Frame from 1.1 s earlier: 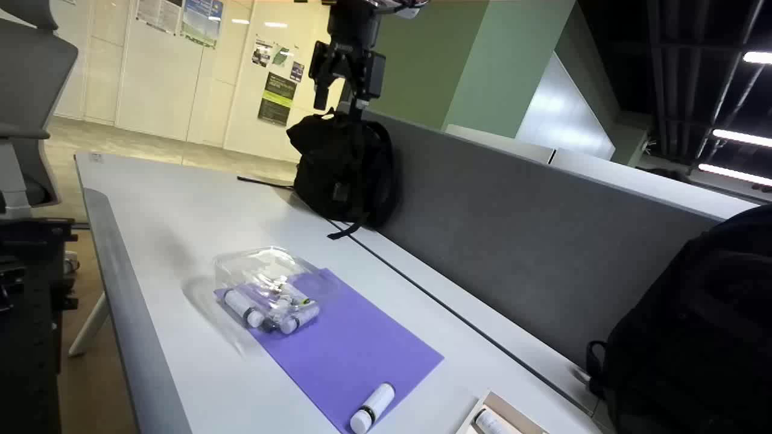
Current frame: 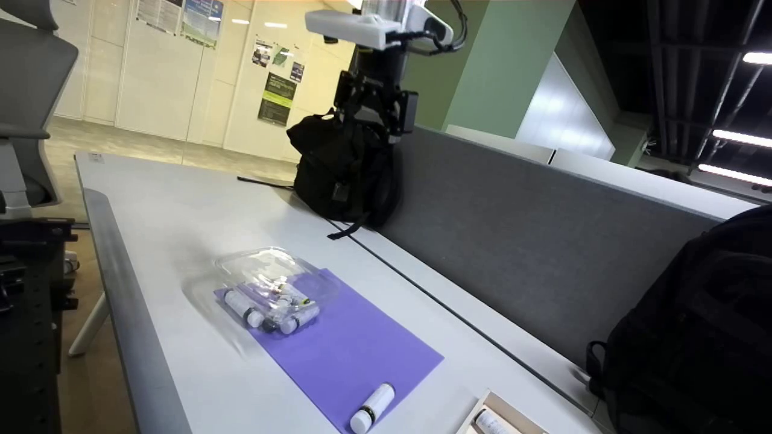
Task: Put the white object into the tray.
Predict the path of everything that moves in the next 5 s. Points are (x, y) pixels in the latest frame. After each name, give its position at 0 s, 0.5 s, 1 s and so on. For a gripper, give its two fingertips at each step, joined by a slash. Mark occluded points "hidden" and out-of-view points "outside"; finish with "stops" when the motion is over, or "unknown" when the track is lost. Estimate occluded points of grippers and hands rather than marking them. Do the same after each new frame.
small white bottle with black band: (373, 407) (373, 407) (373, 407) (373, 407) (373, 407) (375, 406) (389, 400) (403, 395) (455, 395) (469, 404) (502, 412)
black two-finger gripper: (337, 130)/(391, 145) (351, 163)/(400, 184) (355, 198)/(402, 223) (361, 289)/(408, 328) (353, 335)/(398, 381) (351, 374)/(392, 422) (378, 382)/(402, 415) (405, 390)/(412, 408) (458, 392)/(464, 412) (475, 401)/(479, 425) (505, 407)/(511, 431)

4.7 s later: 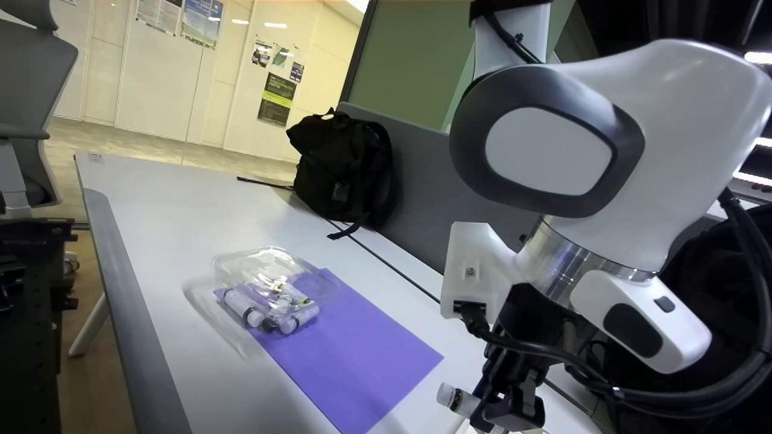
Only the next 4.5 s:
small white bottle with black band: (472, 406) (517, 415) (519, 420) (519, 424) (506, 428) (498, 432) hidden hidden hidden hidden
black two-finger gripper: (478, 401)/(481, 427) (518, 410)/(525, 433) (525, 416)/(525, 433) (529, 422)/(521, 433) (515, 427)/(502, 433) outside outside outside outside outside

